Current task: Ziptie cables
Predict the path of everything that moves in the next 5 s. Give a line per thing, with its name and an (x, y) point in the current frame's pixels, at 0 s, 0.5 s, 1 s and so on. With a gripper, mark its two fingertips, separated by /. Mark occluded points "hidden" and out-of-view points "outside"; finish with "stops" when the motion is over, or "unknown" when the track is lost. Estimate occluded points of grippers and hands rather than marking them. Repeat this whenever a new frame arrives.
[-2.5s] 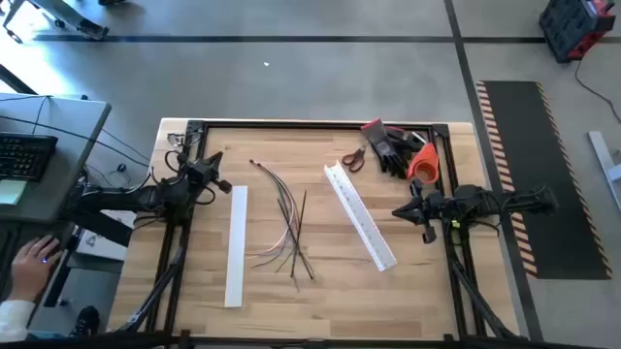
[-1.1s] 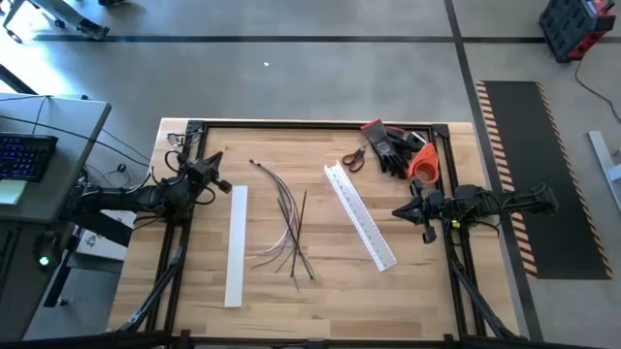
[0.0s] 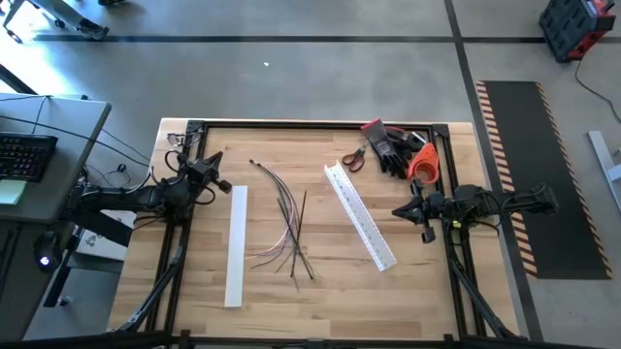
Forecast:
white slotted cable duct: (360, 216) (360, 216) (360, 216) (361, 216) (355, 204) (343, 185) (332, 167) (327, 158) stops
robot's right gripper: (391, 213)/(391, 213) (396, 188)/(396, 188) (372, 179)/(374, 175) (354, 191)/(360, 182) (356, 191)/(358, 189) (307, 156)/(307, 156) (307, 153)/(307, 153) (305, 145)/(307, 135) (283, 176)/(285, 162) (261, 175)/(266, 162) (254, 168)/(260, 156)

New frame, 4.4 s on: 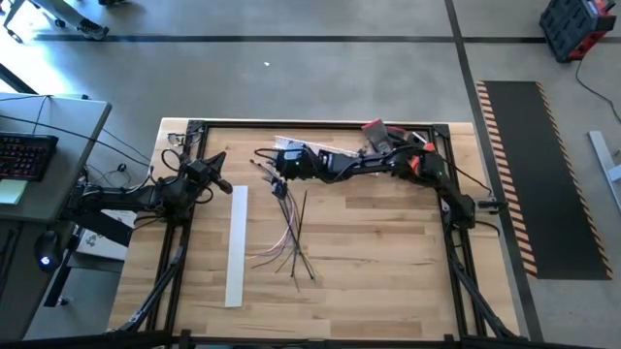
bundle of coloured wires: (285, 219) (285, 219) (285, 219) (285, 219) (285, 219) (285, 219) (279, 200) (270, 176) (270, 160) (272, 162) (277, 197)
black zip tie: (299, 234) (299, 234) (299, 234) (299, 234) (299, 234) (299, 234) (293, 217) (285, 196) (298, 189) (304, 194) (304, 194)
black zip tie: (294, 239) (294, 239) (294, 239) (294, 239) (294, 239) (294, 239) (284, 230) (271, 219) (273, 215) (278, 208) (278, 208)
robot's left gripper: (224, 153)/(224, 153) (226, 153)/(226, 153) (230, 157)/(230, 157) (234, 161)/(234, 161) (235, 161)/(235, 161) (239, 167)/(239, 167) (242, 182)/(242, 182) (241, 192)/(241, 192) stops
robot's right gripper: (263, 176)/(267, 162) (253, 169)/(258, 156) (261, 168)/(265, 160) (263, 171)/(265, 167) (259, 172)/(263, 164) (261, 173)/(261, 172) (245, 153)/(245, 153) (240, 135)/(240, 135) (249, 126)/(249, 126) (243, 137)/(243, 137) (253, 174)/(253, 174)

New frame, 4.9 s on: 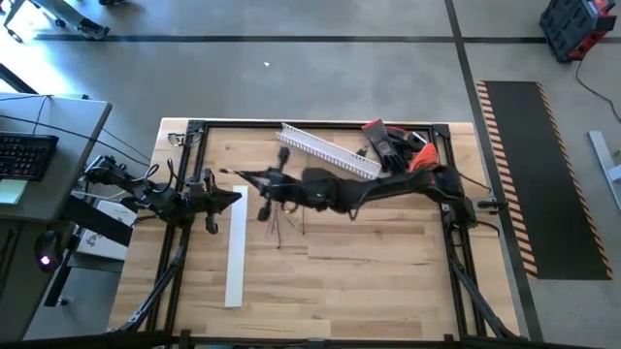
bundle of coloured wires: (270, 192) (305, 219) (314, 234) (324, 244) (332, 249) (335, 254) stops
black zip tie: (304, 194) (304, 194) (304, 194) (304, 194) (305, 195) (306, 197) (306, 197) (306, 197) (289, 207) (295, 210) (300, 213)
robot's left gripper: (240, 196)/(240, 196) (240, 195)/(240, 195) (239, 193)/(239, 193) (239, 193)/(239, 193) (239, 193)/(239, 193) (239, 193)/(239, 193) (240, 194)/(240, 194) (246, 197)/(246, 197) (268, 201)/(268, 203) (298, 212)/(297, 221) (307, 218)/(306, 226)
robot's right gripper: (242, 172)/(242, 172) (321, 191)/(321, 191) (344, 216)/(344, 216) (363, 223)/(367, 219) (369, 234)/(381, 220) (337, 228)/(344, 212) (305, 229)/(311, 216) (308, 230)/(312, 222) (323, 220)/(323, 220) (332, 225)/(333, 224) (324, 229)/(328, 219)

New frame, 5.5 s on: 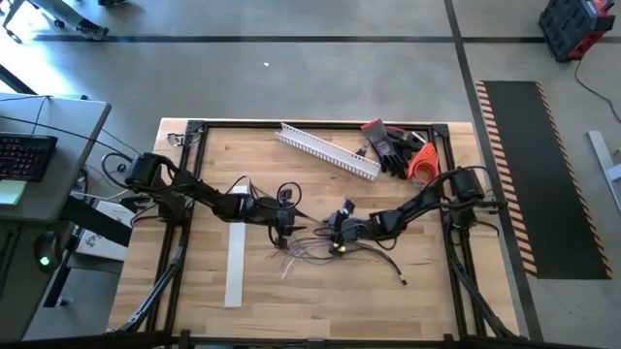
black zip tie: (306, 216) (328, 213) (343, 209) (376, 237) (393, 276) (388, 286) (380, 288) (372, 291) (372, 291) (369, 290) (360, 284)
robot's left gripper: (308, 218)/(307, 227) (310, 218)/(309, 227) (306, 221)/(305, 230) (304, 216)/(304, 226) (306, 219)/(306, 228) (336, 238)/(333, 249) (351, 240)/(346, 256) (358, 236)/(355, 252) (352, 237)/(351, 240) (354, 235)/(354, 235) (354, 241)/(354, 241)
robot's right gripper: (321, 228)/(323, 221) (329, 222)/(329, 222) (356, 214)/(356, 214) (372, 246)/(372, 246) (401, 300)/(401, 300) (406, 310)/(406, 310) (399, 307)/(399, 307) (404, 311)/(404, 311) (401, 309)/(401, 309) (392, 301)/(392, 301) (390, 298)/(390, 298)

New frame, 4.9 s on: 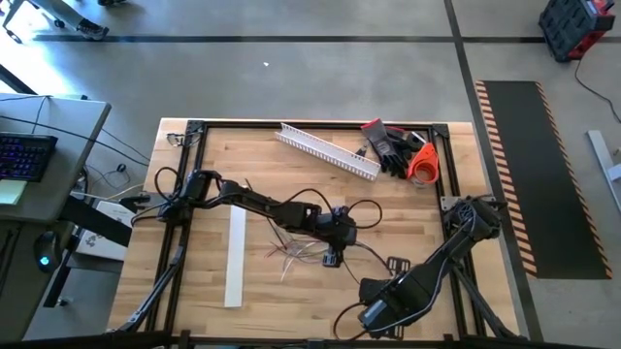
black zip tie: (360, 285) (360, 275) (358, 263) (361, 242) (357, 238) (353, 233) (349, 231) (346, 234) (344, 237) stops
robot's left gripper: (353, 242)/(353, 242) (354, 241)/(354, 241) (354, 242)/(354, 242) (349, 236)/(349, 240) (335, 231)/(334, 237) (341, 250)/(339, 254) (347, 257)/(343, 265) (354, 257)/(351, 267) (355, 262)/(352, 272) (352, 272)/(352, 272) (354, 272)/(354, 272)
robot's right gripper: (391, 299)/(391, 299) (396, 306)/(396, 306) (384, 288)/(384, 288) (376, 273)/(376, 273) (361, 269)/(361, 269) (360, 263)/(360, 263) (360, 262)/(360, 260) (360, 268)/(360, 268) (348, 268)/(348, 267) (350, 270)/(350, 269) (359, 280)/(361, 271)

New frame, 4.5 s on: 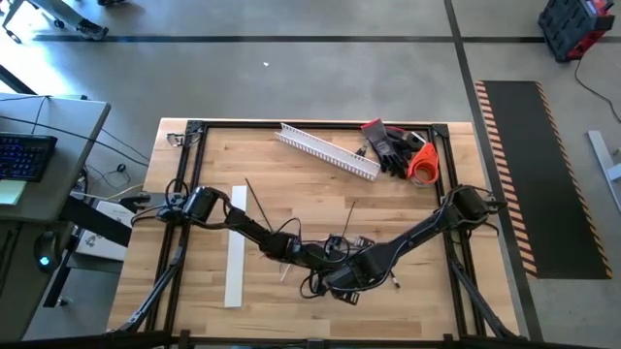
robot's right gripper: (350, 270)/(350, 269) (357, 279)/(359, 271) (349, 286)/(352, 276) (350, 273)/(350, 273) (355, 270)/(355, 270) (354, 269)/(354, 269) (348, 270)/(349, 265) (351, 278)/(353, 266) (348, 271)/(348, 270) (355, 267)/(355, 267) (354, 267)/(354, 267)

